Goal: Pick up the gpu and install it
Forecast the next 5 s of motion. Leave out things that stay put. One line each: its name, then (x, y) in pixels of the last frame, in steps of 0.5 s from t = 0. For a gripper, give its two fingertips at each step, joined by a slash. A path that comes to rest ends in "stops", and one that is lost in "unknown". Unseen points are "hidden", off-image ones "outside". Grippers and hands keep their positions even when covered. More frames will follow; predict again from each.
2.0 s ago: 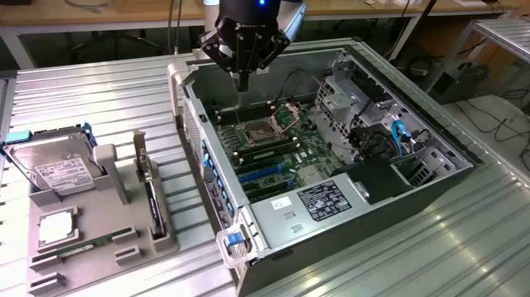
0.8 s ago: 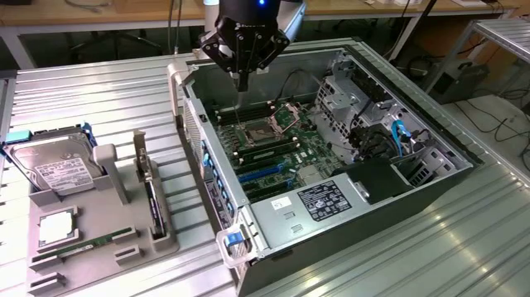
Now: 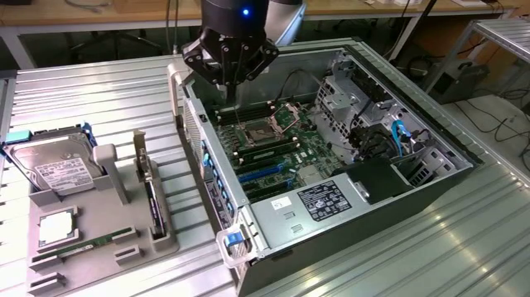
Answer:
gripper: (231, 99)/(231, 99) (218, 109)/(218, 109) (203, 118)/(203, 118) (189, 126)/(189, 126) (171, 137)/(171, 137) (154, 148)/(153, 148) (145, 155)/(144, 155) (144, 155)/(144, 155) (144, 155)/(144, 155) (144, 155)/(144, 155) (152, 154)/(136, 157)

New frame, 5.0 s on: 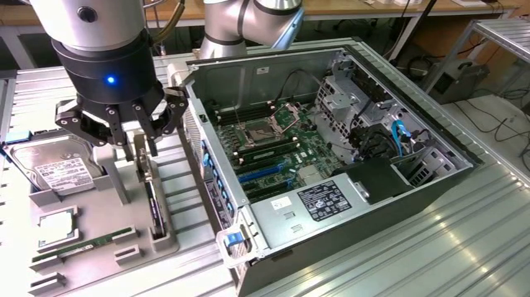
gripper: (152, 154)/(136, 157) (156, 159)/(136, 163) (158, 169)/(138, 173) (160, 176)/(141, 180) (161, 180)/(142, 185) (162, 184)/(143, 188) (163, 188)/(145, 192) (163, 189)/(145, 194) (161, 190)/(144, 194) stops

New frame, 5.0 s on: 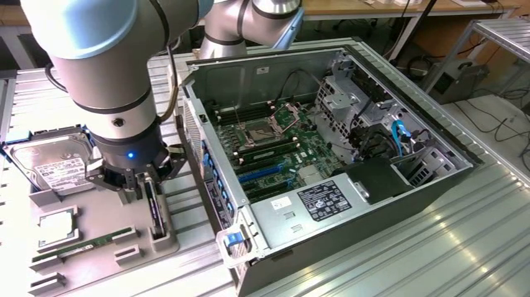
graphics card: (151, 191) (150, 191) (150, 191) (149, 191) (149, 190) (149, 190) (150, 189) (150, 188) (149, 185) (147, 178) (145, 169)
gripper: (159, 192)/(143, 196) (160, 193)/(143, 197) (160, 194)/(143, 198) (160, 194)/(143, 198) (157, 195)/(146, 198) (156, 195)/(146, 198) (156, 195)/(146, 198) (156, 193)/(145, 197) (154, 189)/(144, 193) (153, 184)/(142, 187) (151, 175)/(140, 179)

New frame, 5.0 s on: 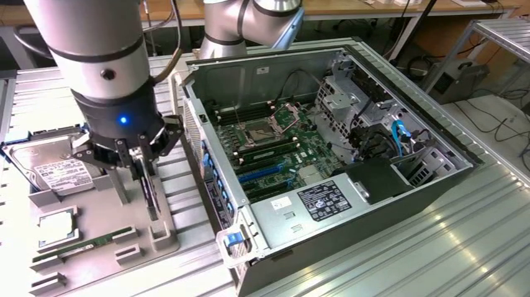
graphics card: (145, 169) (146, 160) (148, 147) (157, 134) (178, 122) (201, 115) (219, 111) (237, 108) (252, 107) (265, 105) (278, 104)
gripper: (151, 175)/(140, 179) (151, 163)/(139, 166) (154, 149)/(142, 153) (163, 133)/(150, 136) (179, 119)/(166, 122) (203, 107)/(191, 110) (221, 103)/(209, 106) (239, 100)/(227, 103) (257, 100)/(247, 103) (273, 99)/(264, 101) (286, 100)/(278, 102)

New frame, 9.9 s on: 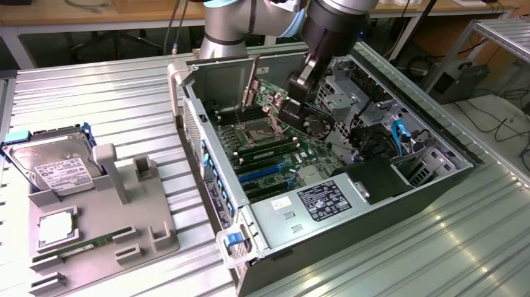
graphics card: (288, 106) (287, 107) (287, 107) (286, 108) (284, 110) (283, 111) (283, 113) (283, 115) (282, 118) (281, 122) (281, 125)
gripper: (298, 105)/(295, 110) (298, 106)/(295, 111) (297, 106)/(295, 112) (296, 106)/(295, 113) (295, 106)/(295, 113) (294, 107)/(295, 114) (293, 108)/(295, 115) (293, 109)/(296, 116) (292, 111)/(296, 118) (292, 113)/(296, 120) (290, 117)/(295, 124)

